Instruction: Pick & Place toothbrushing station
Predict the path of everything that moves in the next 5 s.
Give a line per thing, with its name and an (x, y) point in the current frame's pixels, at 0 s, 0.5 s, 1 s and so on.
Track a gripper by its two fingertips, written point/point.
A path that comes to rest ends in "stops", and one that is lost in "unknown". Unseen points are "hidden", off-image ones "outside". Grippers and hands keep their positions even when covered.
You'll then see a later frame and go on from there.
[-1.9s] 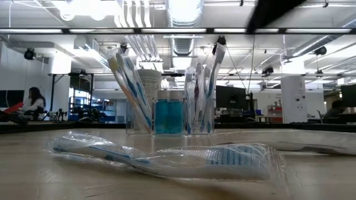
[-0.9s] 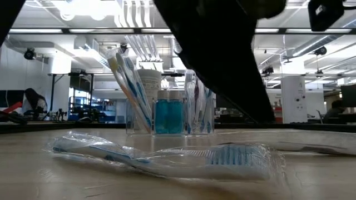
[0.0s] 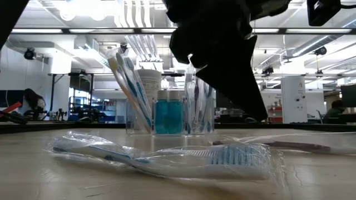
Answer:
wrapped purple and white toothbrush: (295, 144) (295, 144) (277, 143) (201, 38) hidden hidden hidden hidden hidden hidden hidden
robot's left gripper: (259, 96)/(261, 101) (244, 132)/(243, 139) (240, 143)/(240, 144) (201, 51)/(201, 51) outside outside outside outside outside outside outside

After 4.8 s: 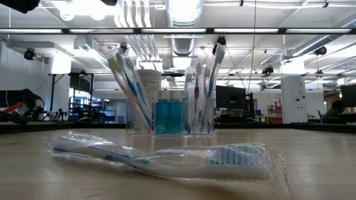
wrapped purple and white toothbrush: hidden hidden hidden hidden (279, 4) (288, 20) (265, 12) (240, 15) (222, 43) (205, 71) (196, 85)
robot's right gripper: outside outside outside outside outside (286, 6)/(286, 7) (279, 4)/(279, 5) outside (196, 29)/(196, 29) (192, 61)/(193, 61) (189, 67)/(192, 68)

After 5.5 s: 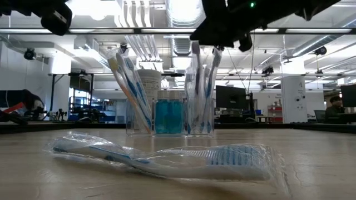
wrapped blue and white toothbrush: (164, 159) (164, 159) (164, 159) (164, 159) (164, 159) (164, 166) (129, 14) (107, 15) (84, 15) hidden hidden
robot's left gripper: outside outside outside (106, 97)/(58, 101) (105, 145)/(54, 161) (84, 147)/(80, 148) (114, 30)/(112, 30) (84, 4)/(83, 3) (80, 17)/(79, 16) (81, 11)/(80, 10) outside
robot's right gripper: (190, 41)/(197, 45) outside outside (257, 0)/(257, 1) outside outside outside outside outside outside outside

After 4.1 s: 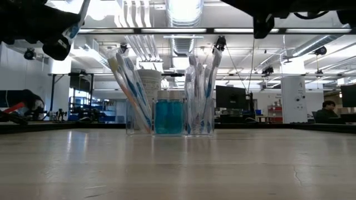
wrapped blue and white toothbrush: (80, 16) hidden hidden hidden (150, 2) (157, 1) (216, 2) (273, 7) (293, 25) (297, 41) (290, 32)
robot's left gripper: (80, 16)/(79, 15) (81, 6)/(80, 5) outside outside outside outside outside outside (68, 10)/(68, 10) (64, 32)/(64, 32) (65, 33)/(65, 32)
robot's right gripper: outside outside outside outside outside outside outside outside (290, 10)/(289, 11) (292, 28)/(292, 29) (290, 22)/(290, 22)

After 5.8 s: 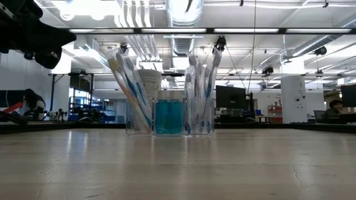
wrapped blue and white toothbrush: (190, 2) (171, 33) (152, 63) (146, 76) (144, 84) (141, 89) stops
robot's left gripper: (74, 38)/(73, 38) (74, 42)/(73, 42) (74, 42)/(73, 42) (74, 43)/(74, 42) (74, 43)/(74, 43) (74, 43)/(73, 42) (64, 15)/(64, 15) (61, 6)/(61, 6) (77, 44)/(77, 44) (68, 42)/(68, 42) (67, 43)/(67, 43)
robot's right gripper: outside (146, 11)/(146, 11) (145, 54)/(145, 54) (141, 75)/(141, 75) (136, 82)/(139, 83) (138, 57)/(148, 60) outside outside (268, 21)/(268, 21) (281, 39)/(281, 39) (283, 45)/(283, 45)

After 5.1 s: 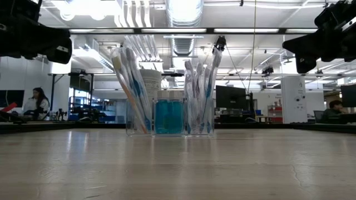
robot's left gripper: (67, 45)/(67, 45) (68, 61)/(68, 61) (73, 44)/(73, 44) (84, 55)/(84, 55) (86, 60)/(85, 60) (90, 65)/(90, 65) stops
robot's right gripper: (283, 45)/(283, 45) (282, 53)/(282, 53) (283, 44)/(283, 44) stops

